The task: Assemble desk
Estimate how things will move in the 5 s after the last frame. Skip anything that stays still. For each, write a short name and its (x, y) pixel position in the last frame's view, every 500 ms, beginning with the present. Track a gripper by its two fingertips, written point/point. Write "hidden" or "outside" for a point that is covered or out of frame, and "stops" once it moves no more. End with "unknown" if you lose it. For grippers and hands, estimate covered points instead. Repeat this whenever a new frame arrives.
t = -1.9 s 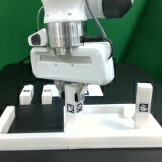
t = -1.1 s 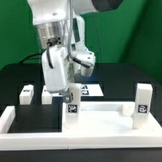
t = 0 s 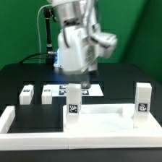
white desk top: (107, 121) (107, 121) (107, 121) (107, 121) (107, 121) (107, 121) (107, 121) (106, 120) (104, 119) (103, 119) (101, 118)
white desk leg: (143, 106) (143, 106) (143, 106) (143, 106) (143, 106) (143, 106) (143, 106) (142, 105) (140, 105) (139, 104) (138, 103)
gripper: (94, 78)/(88, 87) (96, 78)/(91, 87) (105, 78)/(104, 87) (104, 82)/(103, 92) (98, 89)/(99, 99) (97, 101)/(99, 111) (98, 105)/(101, 115) (99, 108)/(100, 114) (100, 110)/(100, 111) (100, 110)/(100, 111) (95, 110)/(95, 111)

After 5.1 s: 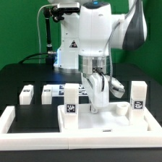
white desk top: (101, 118) (99, 117) (96, 114) (99, 112) (101, 111) (96, 111) (91, 111) (85, 111) (92, 114) (99, 117) (100, 117)
white desk leg: (71, 106) (77, 107) (94, 105) (118, 103) (127, 99) (127, 95) (126, 91) (118, 88) (122, 88) (127, 89) (126, 89)
white desk leg: (138, 103) (136, 98) (129, 90) (124, 84) (112, 81) (91, 79) (76, 80) (65, 82) (66, 86) (70, 88) (69, 89)
gripper: (93, 110)/(93, 111) (87, 109)/(88, 110) (76, 108)/(78, 109) (76, 111)/(78, 111) (75, 112)/(77, 112) (71, 116)/(73, 116) (70, 117)/(72, 116) (76, 120)/(77, 120) (89, 123)/(89, 123) (100, 130)/(100, 129) (101, 130)/(101, 129)

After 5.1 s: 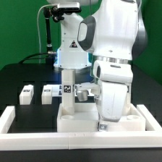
white desk top: (100, 117) (102, 118) (103, 118) (105, 118) (106, 119) (106, 121) stops
white desk leg: (126, 89) (127, 89) (129, 89) (131, 89) (131, 90) (131, 92) stops
white desk leg: (68, 89) (70, 89) (71, 89) (73, 89) (73, 90) (73, 93) stops
gripper: (104, 130)/(103, 129) (110, 129)/(109, 128) (108, 128)/(108, 127) (107, 130)/(107, 129) (108, 130)/(108, 129) (108, 134)/(106, 126) (108, 135)/(105, 125) (105, 126)/(103, 117) (83, 95)/(89, 89) (62, 95)/(77, 90) (22, 81)/(47, 80)

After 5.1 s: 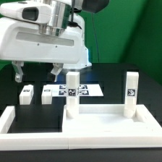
gripper: (23, 81)/(48, 81) (16, 83)/(45, 85) (4, 82)/(32, 85) (6, 84)/(32, 86) (7, 85)/(31, 87) (10, 86)/(32, 89) (9, 88)/(31, 91) (18, 85)/(40, 88) (19, 86)/(40, 89) (22, 83)/(43, 86) (25, 83)/(46, 84)

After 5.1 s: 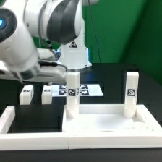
gripper: (27, 82)/(48, 83) (30, 81)/(50, 82) (34, 82)/(54, 83) (31, 86)/(52, 87) (33, 86)/(53, 87) (34, 88)/(53, 89) (34, 89)/(53, 90) (36, 87)/(56, 88) (38, 88)/(58, 89) (38, 89)/(58, 90) (39, 93)/(59, 94)

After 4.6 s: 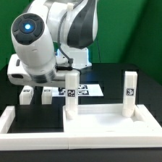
white desk leg: (47, 94) (47, 94) (47, 94) (48, 94) (49, 90) (49, 82) (50, 79) (62, 68) (79, 56) (98, 53) (105, 51)
gripper: (38, 89)/(58, 90) (38, 93)/(58, 94) (39, 94)/(56, 95) (43, 94)/(52, 95) (43, 94)/(52, 95) (43, 86)/(52, 86) (44, 78)/(53, 78) (58, 59)/(67, 60) (71, 56)/(81, 56) (101, 37)/(112, 37) (107, 36)/(119, 36)

